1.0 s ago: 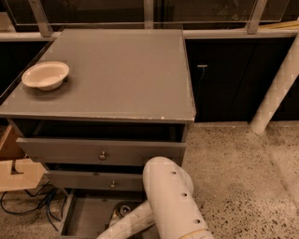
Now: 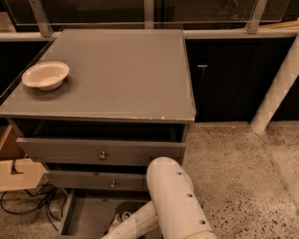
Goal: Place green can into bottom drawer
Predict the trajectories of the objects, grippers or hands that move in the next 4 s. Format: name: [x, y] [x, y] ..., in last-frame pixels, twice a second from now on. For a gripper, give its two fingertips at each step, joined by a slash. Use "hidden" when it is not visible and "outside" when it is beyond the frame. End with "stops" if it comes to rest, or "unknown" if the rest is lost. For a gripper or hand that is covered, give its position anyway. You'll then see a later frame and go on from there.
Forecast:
green can: [126, 219] [124, 216] [121, 217] [118, 218] [117, 219] [117, 220] hidden hidden hidden
robot gripper: [118, 215]/[135, 216] [116, 212]/[132, 213] [113, 212]/[129, 214] [110, 214]/[127, 215] [108, 216]/[126, 216] [106, 219]/[128, 217] [103, 223]/[130, 219] [103, 225]/[131, 221] [103, 225]/[131, 221]

